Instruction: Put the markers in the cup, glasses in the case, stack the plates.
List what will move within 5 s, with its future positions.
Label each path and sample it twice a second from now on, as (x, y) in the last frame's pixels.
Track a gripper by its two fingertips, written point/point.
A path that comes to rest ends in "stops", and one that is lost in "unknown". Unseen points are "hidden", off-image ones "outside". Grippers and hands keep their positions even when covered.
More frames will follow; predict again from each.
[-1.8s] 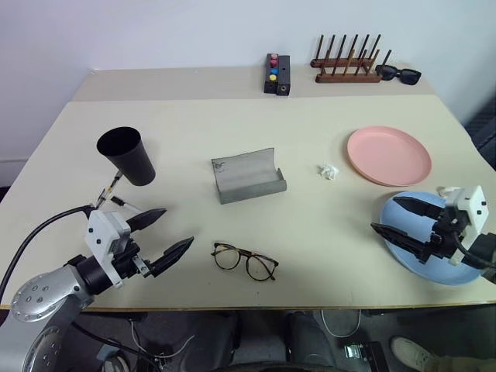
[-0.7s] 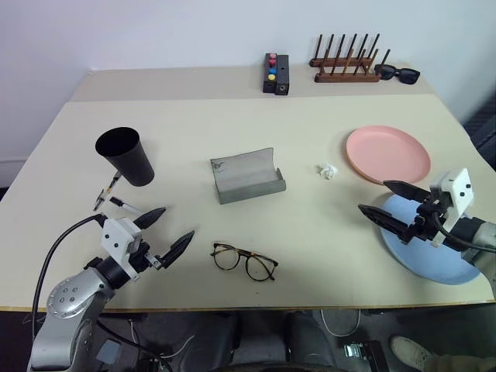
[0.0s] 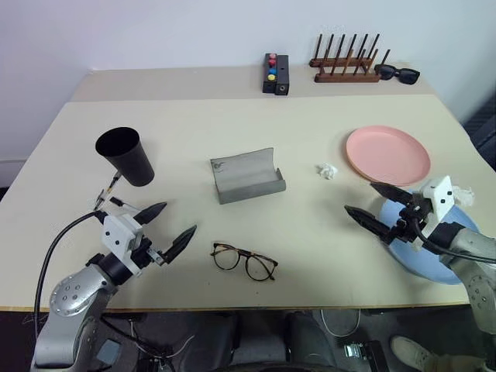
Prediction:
white marker with black cap: (130, 208) hidden hidden hidden hidden hidden hidden hidden (164, 162) (147, 102) (96, 92)
clear and black pen: (107, 191) (107, 191) (106, 191) (105, 191) (103, 191) (102, 191) (102, 191) (101, 192) (99, 192) hidden (95, 195)
gray glasses case: (247, 176) (247, 176) (247, 176) (246, 176) (245, 175) (244, 175) (244, 175) (243, 175) (241, 175) stops
left gripper: (167, 202)/(197, 225) (158, 175)/(192, 183) (139, 170)/(175, 169) (127, 186)/(162, 184) (116, 203)/(149, 200) (117, 210)/(143, 205) (122, 209)/(135, 206) (131, 203)/(136, 202) (162, 161)/(168, 160) (145, 101)/(152, 100) (92, 92)/(101, 90)
right gripper: (370, 184)/(344, 206) (348, 163)/(324, 186) (319, 162)/(305, 192) (299, 162)/(291, 194) (279, 161)/(277, 197) (270, 161)/(271, 197) (270, 161)/(270, 198) (270, 160)/(269, 197) (270, 157)/(268, 194) (267, 150)/(262, 186) (267, 133)/(259, 167)

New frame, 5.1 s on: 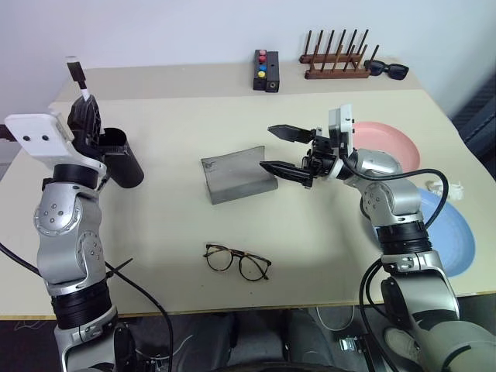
white marker with black cap: (86, 97) (63, 102) (75, 107) hidden hidden hidden hidden hidden hidden hidden hidden
left gripper: (82, 96)/(91, 95) (58, 101)/(67, 98) (67, 104)/(78, 103) (61, 105)/(94, 103) (39, 116)/(84, 113) (6, 154)/(46, 150) (11, 173)/(55, 171) (29, 180)/(71, 183) (46, 186)/(84, 192) (61, 194)/(86, 198) (76, 202)/(87, 204)

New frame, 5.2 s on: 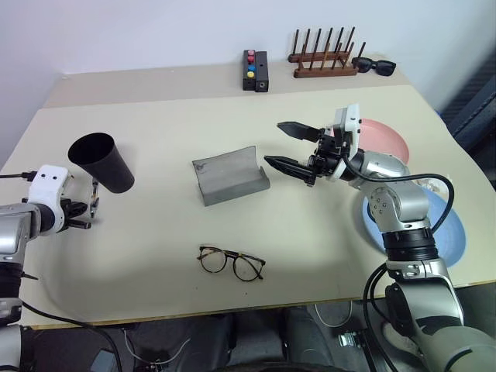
clear and black pen: (95, 198) (95, 197) (96, 197) (96, 197) (96, 197) (96, 197) (96, 197) (95, 196) (89, 194) (79, 195) (77, 198)
left gripper: (82, 205)/(88, 207) (78, 205)/(90, 207) (77, 200)/(97, 203) (77, 195)/(104, 199) (81, 191)/(107, 194) (81, 191)/(106, 195) (81, 193)/(107, 197) (84, 195)/(107, 199) (86, 199)/(92, 200) (80, 215)/(86, 218) (60, 198)/(67, 200)
right gripper: (277, 125)/(263, 157) (277, 125)/(264, 157) (278, 125)/(265, 157) (278, 125)/(265, 157) (276, 129)/(265, 162) (270, 148)/(266, 186) (269, 157)/(268, 197) (271, 160)/(270, 199) (271, 159)/(269, 196) stops

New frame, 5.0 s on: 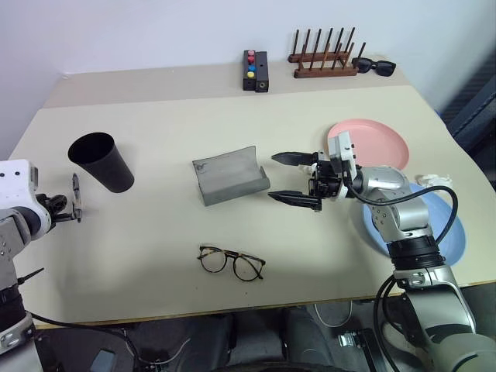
clear and black pen: (77, 198) (78, 196) (79, 196) (78, 196) (78, 197) (77, 206) (92, 230) (122, 186) (140, 130) (102, 79) (64, 75)
left gripper: (60, 198)/(67, 200) (60, 192)/(83, 195) (65, 196)/(92, 198) (69, 197)/(88, 199) (73, 198)/(82, 198) (75, 206)/(80, 206) (91, 229)/(96, 231) (119, 186)/(125, 189) (137, 133)/(143, 135) (100, 86)/(108, 85) (62, 82)/(71, 82)
right gripper: (270, 157)/(267, 194) (273, 157)/(269, 193) (275, 156)/(270, 191) (275, 155)/(270, 190) (275, 154)/(269, 190) (275, 154)/(269, 189) (274, 152)/(267, 188) (274, 150)/(267, 185) (276, 148)/(268, 184) (278, 146)/(271, 181) (279, 137)/(275, 175)

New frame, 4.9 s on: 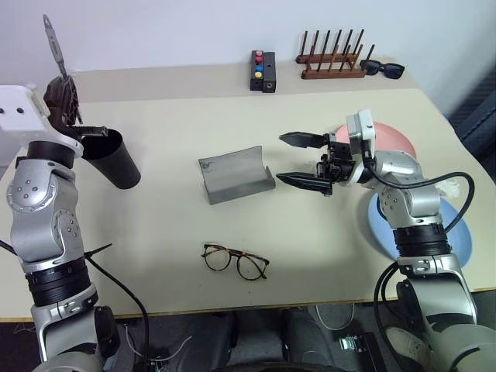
clear and black pen: (64, 70) (65, 98) (80, 104) (99, 121) hidden hidden hidden hidden hidden hidden hidden
left gripper: (62, 77)/(71, 76) (62, 104)/(72, 104) (76, 109)/(85, 109) (74, 110)/(98, 112) (73, 101)/(122, 106) (142, 82)/(181, 101) (216, 140)/(230, 167) (226, 166)/(231, 195) (220, 173)/(224, 201) (221, 188)/(222, 193) (221, 191)/(222, 195)
right gripper: (279, 137)/(275, 175) (277, 136)/(276, 174) (279, 136)/(277, 173) (282, 134)/(279, 171) (283, 135)/(279, 171) (291, 140)/(283, 175) (306, 159)/(293, 191) (333, 181)/(320, 216) (337, 179)/(322, 213) stops

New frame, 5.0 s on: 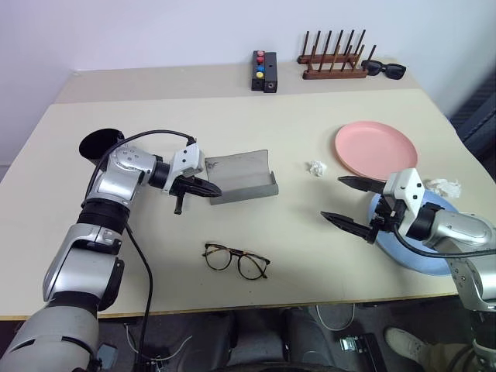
gray glasses case: (241, 177) (239, 182) (239, 182) (244, 182) (246, 181) (244, 173) (238, 198) (239, 202) stops
left gripper: (221, 191)/(222, 195) (214, 198)/(214, 202) (219, 193)/(218, 208) (220, 198)/(221, 205) (221, 197)/(224, 202) (221, 192)/(224, 197) (213, 213)/(215, 219) (215, 216)/(217, 222) (216, 218)/(218, 224) (216, 213)/(218, 223) (217, 190)/(217, 220)
right gripper: (338, 178)/(321, 212) (336, 176)/(319, 209) (335, 175)/(318, 209) (335, 177)/(318, 210) (336, 179)/(319, 211) (336, 178)/(319, 211) (336, 177)/(319, 211) (336, 179)/(319, 212) (344, 202)/(332, 237) (355, 201)/(344, 237) (353, 194)/(340, 229)

